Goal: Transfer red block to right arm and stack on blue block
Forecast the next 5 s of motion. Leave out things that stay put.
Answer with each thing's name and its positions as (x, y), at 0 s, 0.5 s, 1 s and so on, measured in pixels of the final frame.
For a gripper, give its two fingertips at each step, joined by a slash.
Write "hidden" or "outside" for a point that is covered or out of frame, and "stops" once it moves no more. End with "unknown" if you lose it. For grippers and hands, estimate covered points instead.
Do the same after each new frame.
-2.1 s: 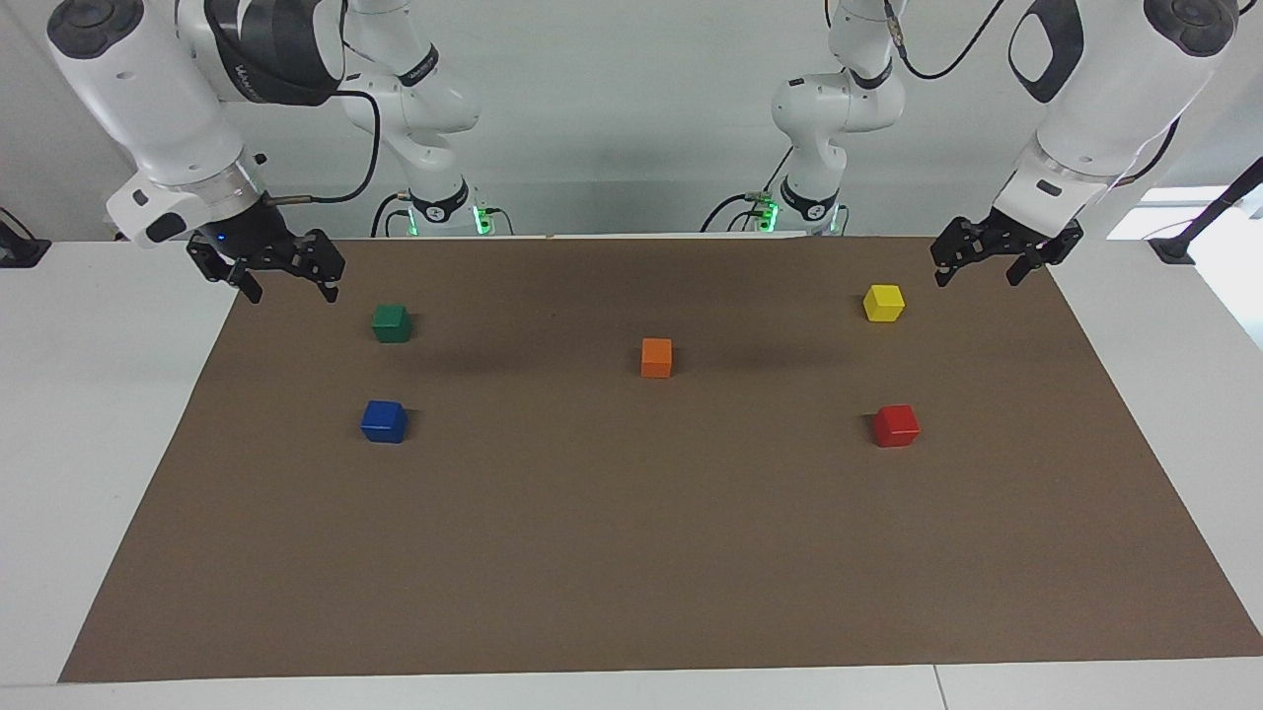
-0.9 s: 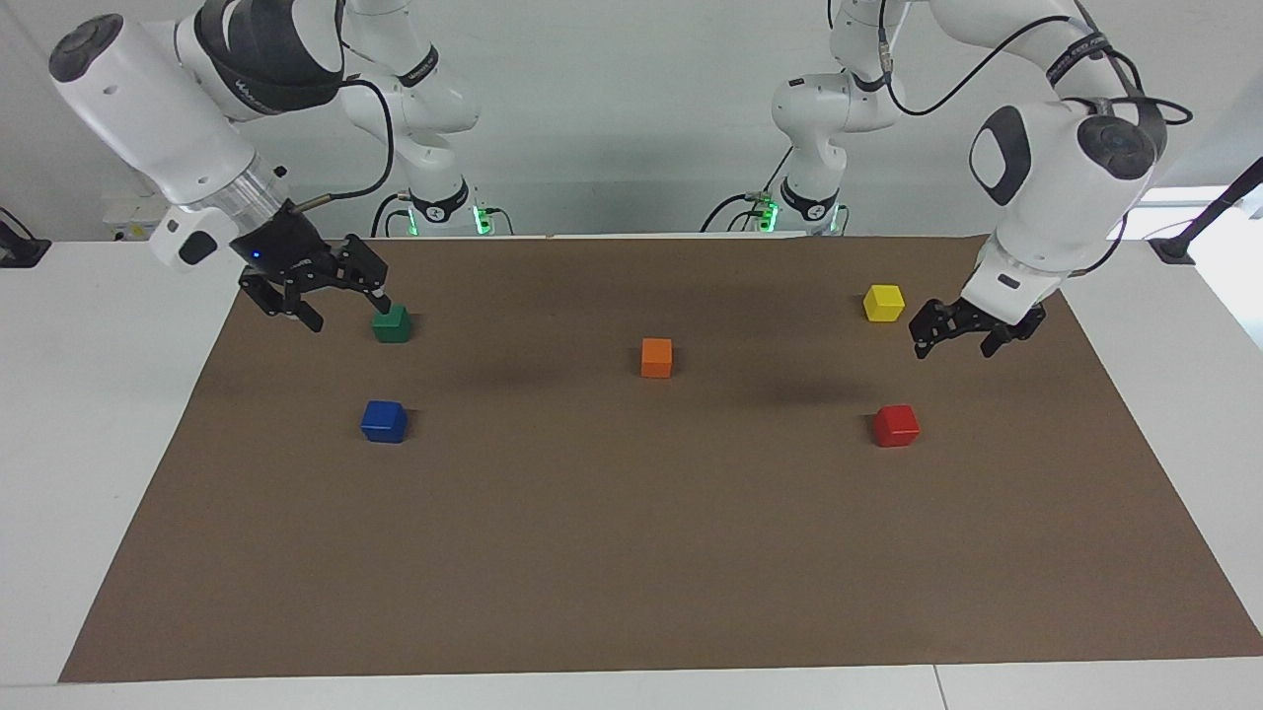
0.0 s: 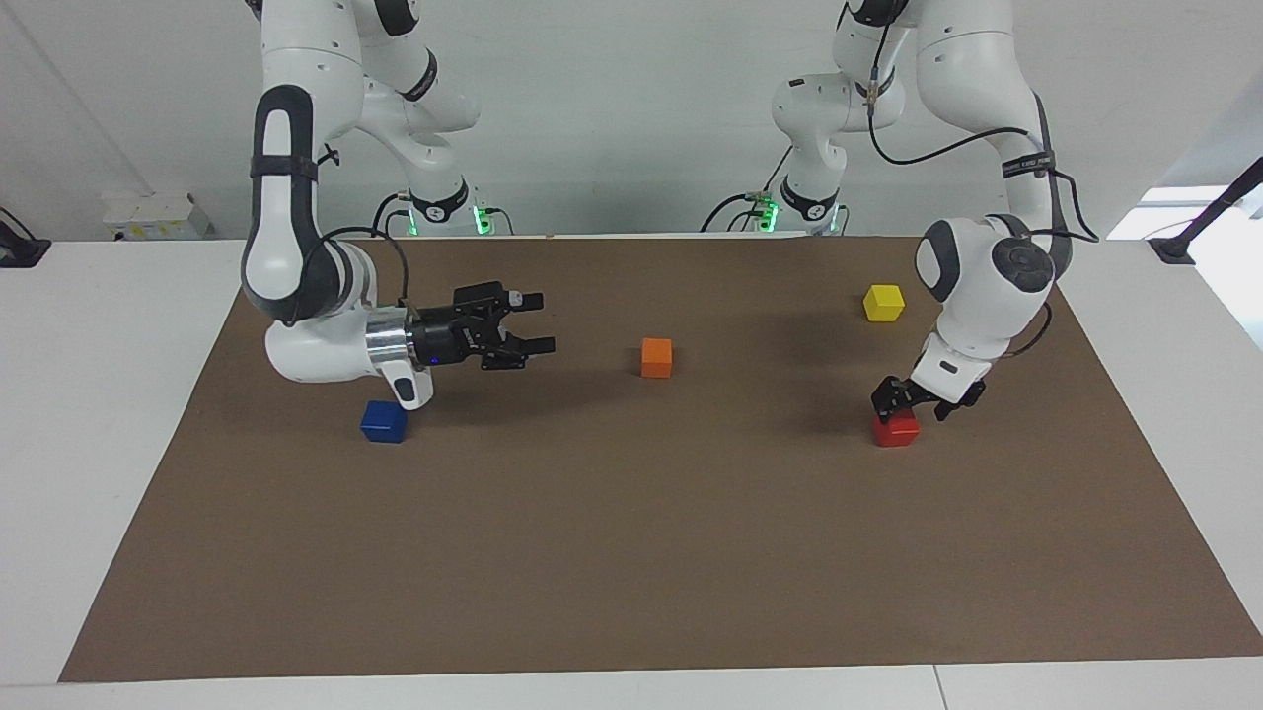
red block: (896, 426) (896, 425) (899, 413) (867, 345) (788, 284) (708, 256) (665, 264) (653, 272) (646, 289) (638, 301) (638, 305)
robot's left gripper: (885, 421)/(938, 417) (869, 433)/(917, 430) (877, 418)/(904, 411) (839, 336)/(859, 321) (726, 266)/(733, 242) (713, 289)/(708, 260) (660, 293)/(648, 264) (652, 297)/(639, 270) (640, 320)/(629, 293) (636, 328)/(625, 300) (658, 336)/(638, 290)
robot's right gripper: (554, 343)/(544, 303) (618, 308)/(580, 277) (648, 298)/(609, 267) (653, 302)/(614, 271) (656, 305)/(618, 274) (657, 312)/(620, 281) (660, 313)/(625, 283) (660, 314)/(625, 283) (662, 319)/(636, 295) (660, 325)/(640, 305) (662, 326)/(645, 306)

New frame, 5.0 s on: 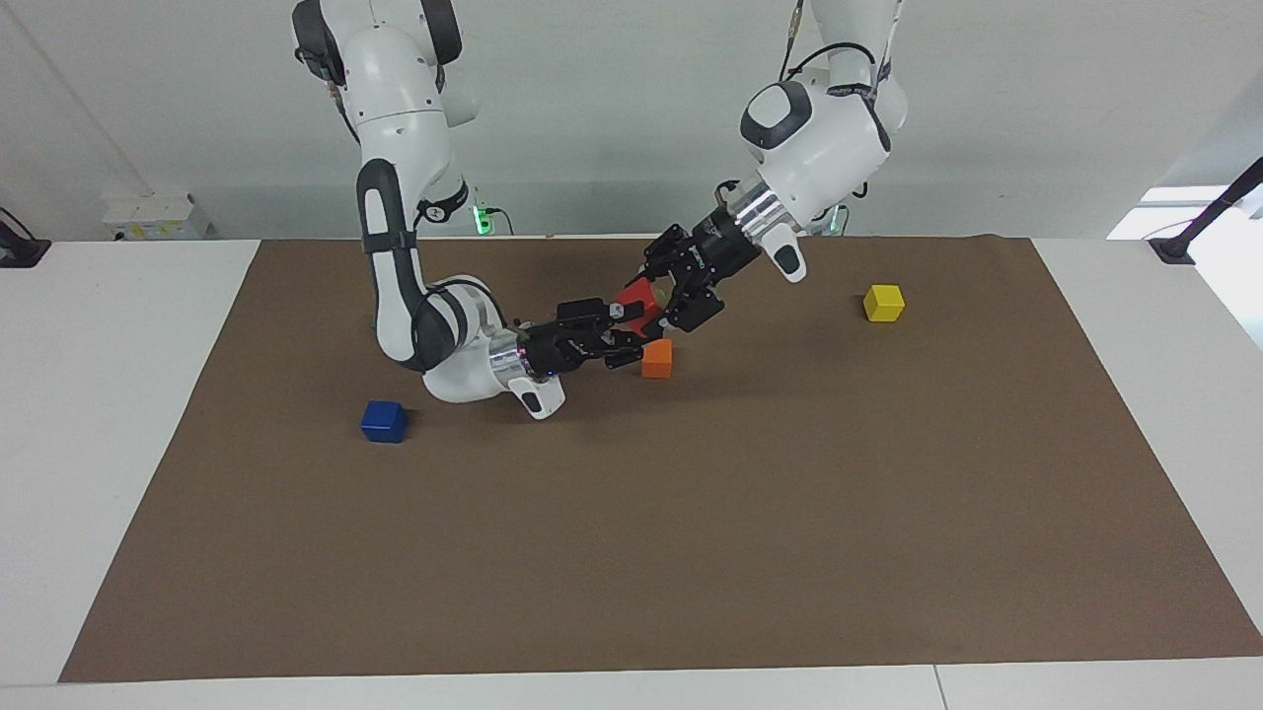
red block: (639, 306) (626, 291) (539, 276) (398, 293) (329, 308) (326, 345) (350, 399) (362, 408) stops
robot's left gripper: (653, 335)/(634, 292) (740, 347)/(714, 303) (805, 366)/(792, 326) (857, 358)/(883, 327) (887, 328)/(939, 308) (918, 300)/(976, 283) (910, 298)/(969, 282) (916, 289)/(977, 277) (927, 283)/(988, 275) stops
robot's right gripper: (662, 327)/(645, 307) (615, 305)/(613, 287) (489, 303)/(506, 286) (359, 312)/(393, 306) (305, 323)/(345, 324) (320, 372)/(358, 375) (332, 412)/(368, 414) (346, 421)/(381, 423) stops

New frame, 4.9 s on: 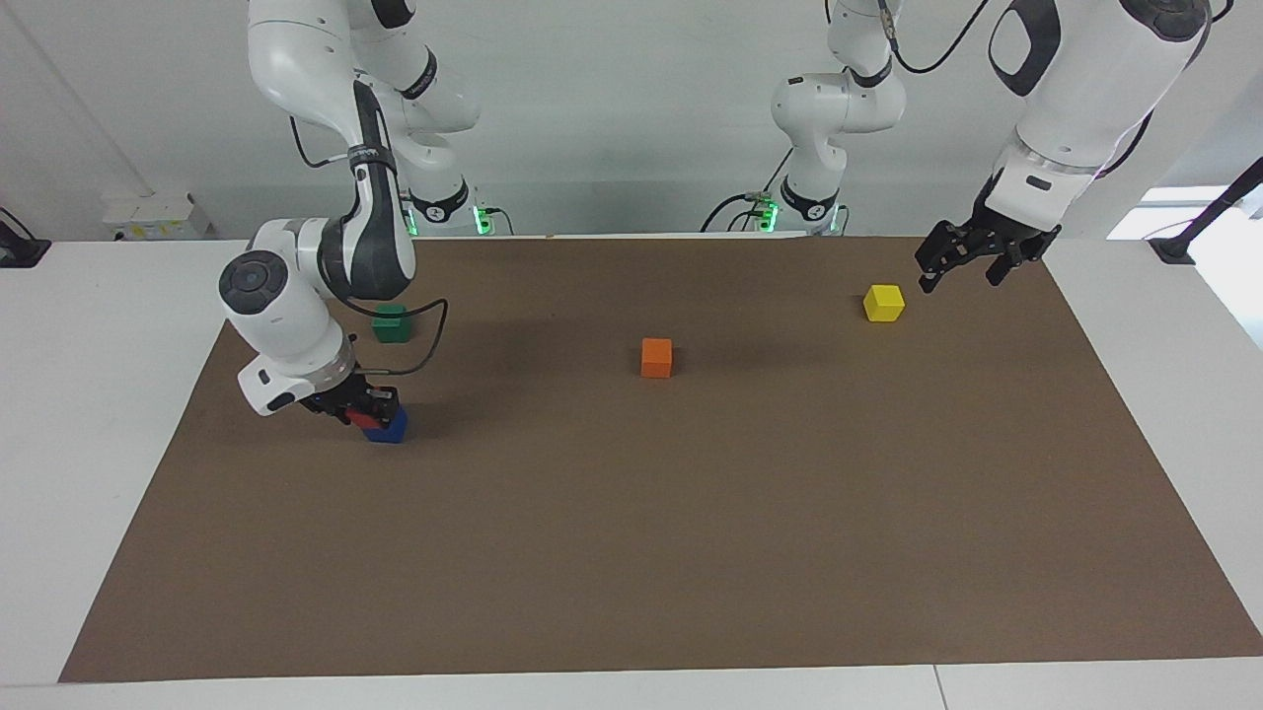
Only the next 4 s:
robot's right gripper: (351, 419)/(385, 422) (352, 419)/(385, 422) (352, 418)/(386, 422) (348, 415)/(393, 420) (337, 392)/(396, 397) (307, 320)/(374, 321) (280, 287)/(350, 285) stops

